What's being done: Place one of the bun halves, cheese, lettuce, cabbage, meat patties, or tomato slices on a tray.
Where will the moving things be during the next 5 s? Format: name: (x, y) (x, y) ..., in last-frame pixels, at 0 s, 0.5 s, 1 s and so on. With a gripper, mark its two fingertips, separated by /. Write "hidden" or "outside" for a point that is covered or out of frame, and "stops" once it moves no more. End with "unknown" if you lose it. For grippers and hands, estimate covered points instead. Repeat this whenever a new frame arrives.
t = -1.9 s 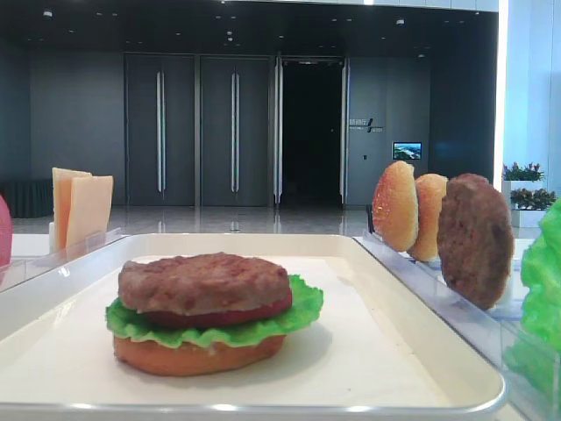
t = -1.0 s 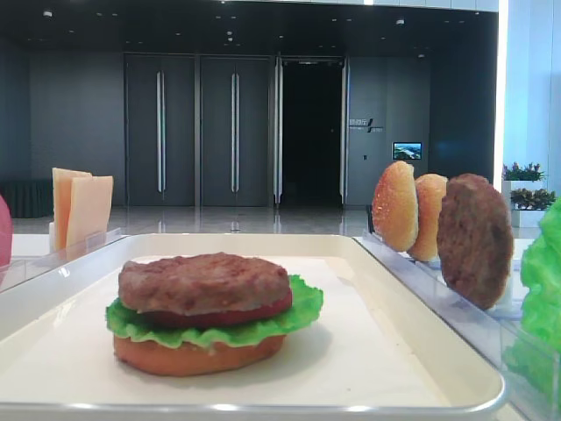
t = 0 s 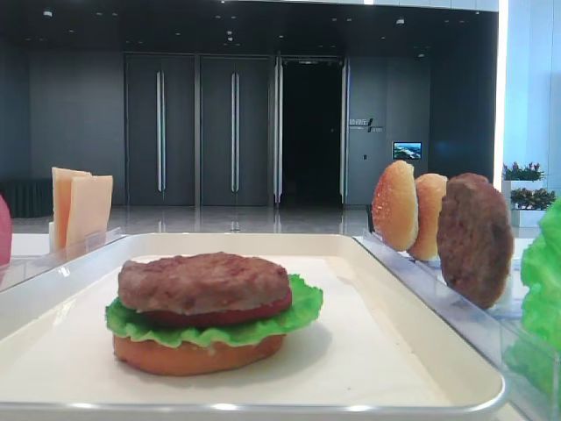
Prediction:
black robot gripper: outside outside outside outside outside (30, 148)/(99, 149) (54, 152)/(120, 150) (79, 170)/(141, 164) (80, 187)/(142, 183) (80, 197)/(130, 196) (93, 200)/(111, 201)

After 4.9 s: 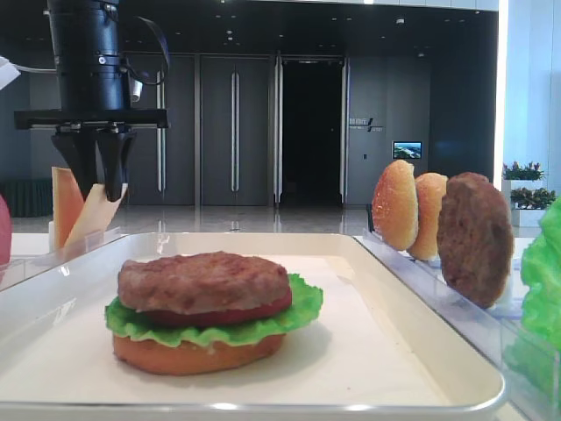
orange cheese slice: (93, 218) (94, 218) (132, 177) (193, 132) (224, 83) (211, 135) (202, 199) (195, 221) (190, 235) (185, 251) (182, 261)
black robot gripper: (92, 200)/(113, 201) (95, 199)/(103, 201) (128, 148)/(136, 149) (180, 98)/(188, 97) (198, 37)/(209, 32) (180, 81)/(191, 74) (174, 146)/(186, 138) (167, 174)/(179, 166) (142, 201)/(175, 171) (112, 230)/(172, 174) (72, 217)/(147, 151)

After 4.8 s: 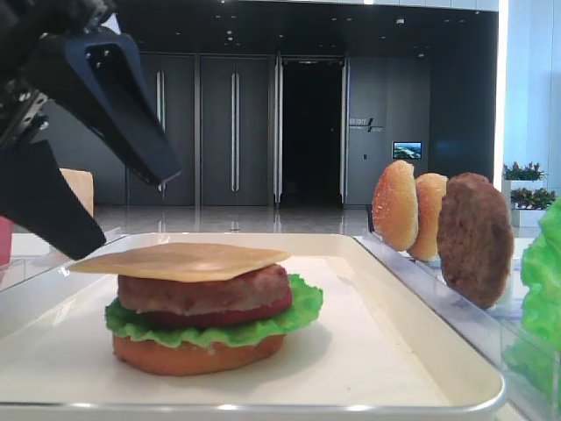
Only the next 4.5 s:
black robot gripper: (94, 248)/(171, 175) (41, 169)/(111, 113) (0, 110)/(66, 66) outside outside outside outside outside outside outside

